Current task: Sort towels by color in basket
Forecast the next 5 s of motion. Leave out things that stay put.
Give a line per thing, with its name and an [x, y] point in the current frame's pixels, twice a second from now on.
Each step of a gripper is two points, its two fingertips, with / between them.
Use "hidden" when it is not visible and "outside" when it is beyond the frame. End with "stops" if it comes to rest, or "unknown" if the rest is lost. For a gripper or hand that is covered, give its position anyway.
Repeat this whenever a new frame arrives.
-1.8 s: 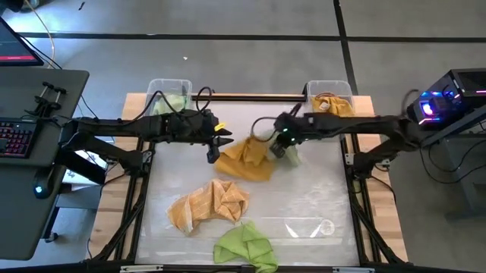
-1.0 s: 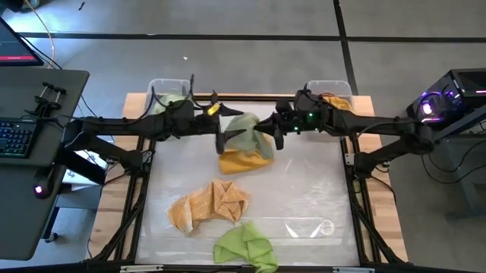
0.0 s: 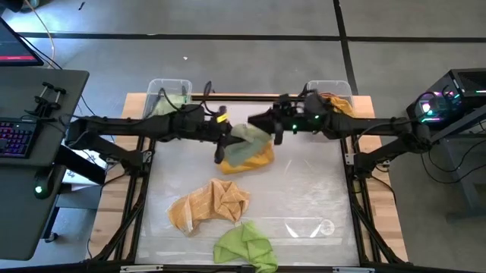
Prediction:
pale green towel: [246, 144] [212, 125] [177, 107] [172, 108] [172, 108] [171, 109] stops
robot's left gripper: [246, 136]/[246, 137] [180, 77]/[180, 77] [168, 83]/[169, 83] [163, 93]/[170, 95] [156, 97]/[165, 99] [166, 89]/[171, 90] [169, 98]/[170, 98] [179, 110]/[179, 110] [172, 107]/[172, 107] [177, 91]/[177, 91] [184, 98]/[184, 98]
robot's right gripper: [248, 122]/[248, 120] [252, 112]/[252, 108] [252, 108]/[253, 104] [252, 110]/[253, 107] [252, 112]/[253, 108] [252, 112]/[253, 108] [252, 114]/[253, 110] [251, 117]/[253, 113] [251, 118]/[253, 115] [255, 158]/[256, 152] [245, 153]/[250, 146]

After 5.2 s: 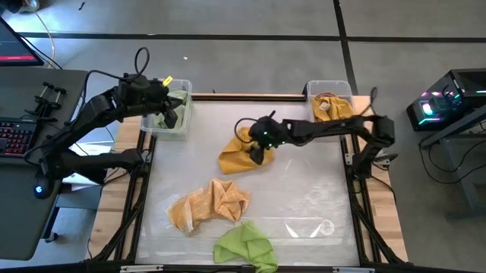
mustard yellow towel: [247, 151] [248, 151] [253, 147] [264, 137] [282, 124] [316, 109] [337, 101] [334, 110] stops
robot's left gripper: [182, 101]/[182, 101] [180, 104]/[180, 104] [180, 103]/[180, 103] [186, 96]/[186, 96] [202, 101]/[202, 101] [221, 100]/[221, 100] [222, 100]/[222, 100] [222, 100]/[222, 100] [223, 98]/[223, 98] stops
robot's right gripper: [246, 152]/[250, 142] [243, 150]/[246, 144] [251, 150]/[251, 149] [265, 128]/[265, 128] [278, 112]/[279, 112] [341, 91]/[342, 91] [349, 94]/[349, 94] [325, 97]/[325, 97] [322, 102]/[328, 101] [325, 109]/[331, 109] [323, 116]/[325, 116]

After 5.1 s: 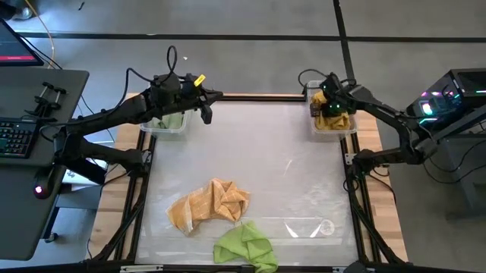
robot's left gripper: [222, 94]/[222, 94] [222, 94]/[222, 94] [222, 94]/[222, 94] [222, 94]/[222, 94] [222, 94]/[222, 94] [222, 94]/[222, 94] [222, 94]/[222, 94] [222, 94]/[222, 94] [221, 103]/[221, 103] [221, 121]/[221, 121] [219, 129]/[219, 129]
robot's right gripper: [325, 114]/[327, 114] [324, 96]/[332, 96] [319, 106]/[320, 106] [323, 103]/[329, 103] [323, 100]/[328, 100] [329, 108]/[329, 108] [331, 107]/[331, 107] [319, 106]/[324, 106] [297, 138]/[301, 135] [293, 149]/[296, 146] [275, 185]/[275, 180]

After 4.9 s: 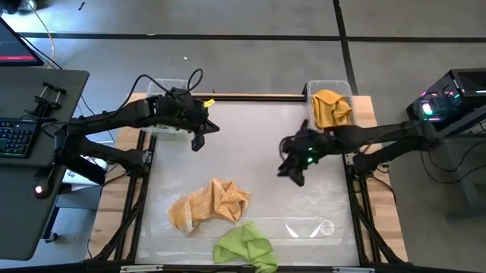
lime green towel: [246, 246] [246, 246] [246, 246] [246, 246] [246, 246] [251, 233] [257, 217] [253, 198] [242, 177] stops
robot's left gripper: [219, 129]/[219, 129] [214, 137]/[214, 137] [211, 143]/[211, 143] [210, 154]/[210, 154] [213, 161]/[213, 161] [208, 168]/[208, 168] [201, 155]/[201, 155] [219, 157]/[219, 157] [240, 164]/[239, 179] [247, 161]/[247, 177] [249, 168]/[248, 180]
robot's right gripper: [279, 175]/[280, 170] [270, 219]/[269, 210] [272, 241]/[270, 230] [267, 248]/[260, 235] [259, 252]/[250, 240] [258, 236]/[256, 229] [266, 216]/[266, 216] [265, 176]/[266, 176] [251, 161]/[251, 160] [246, 170]/[246, 170] [246, 171]/[246, 171]

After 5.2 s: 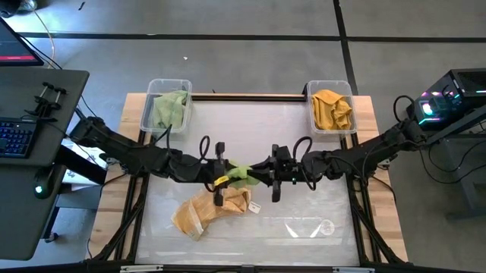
lime green towel: [241, 175] [198, 136] [171, 109] stops
robot's left gripper: [247, 174]/[247, 178] [208, 139]/[209, 139] [170, 88]/[170, 88] [168, 89]/[169, 89] [164, 96]/[172, 101] [156, 94]/[165, 99] [164, 85]/[173, 90] [164, 102]/[173, 106] [160, 98]/[170, 103] [166, 105]/[172, 108] [162, 101]/[169, 105]
robot's right gripper: [246, 169]/[246, 167] [250, 158]/[251, 153] [250, 146]/[252, 141] [249, 144]/[252, 139] [249, 146]/[251, 141] [248, 147]/[251, 143] [248, 146]/[251, 141] [248, 147]/[251, 142] [248, 147]/[251, 142] [248, 149]/[251, 145] [235, 184]/[236, 177]

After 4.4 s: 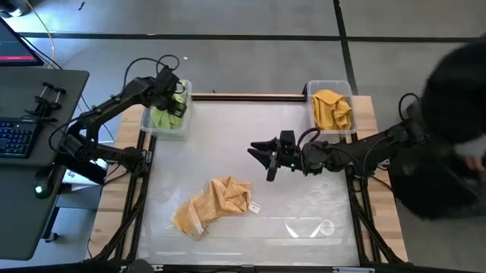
orange checked towel: [213, 206] [212, 206] [212, 206] [211, 206] [246, 173] [280, 141] [319, 107] [340, 82] [325, 81] [322, 89] [325, 100]
robot's left gripper: [167, 105]/[173, 108] [161, 100]/[169, 105] [158, 107]/[164, 111] [152, 106]/[158, 110] [151, 104]/[157, 108] [159, 107]/[166, 112] [191, 100]/[195, 107] [219, 84]/[222, 94] stops
robot's right gripper: [248, 149]/[251, 144] [239, 176]/[240, 170] [213, 203]/[212, 190] [215, 201]/[215, 193] [240, 188]/[240, 188] [285, 147]/[285, 147] [358, 70]/[358, 70] [345, 83]/[345, 83] [333, 59]/[333, 59] [328, 93]/[328, 93] [334, 111]/[334, 111]

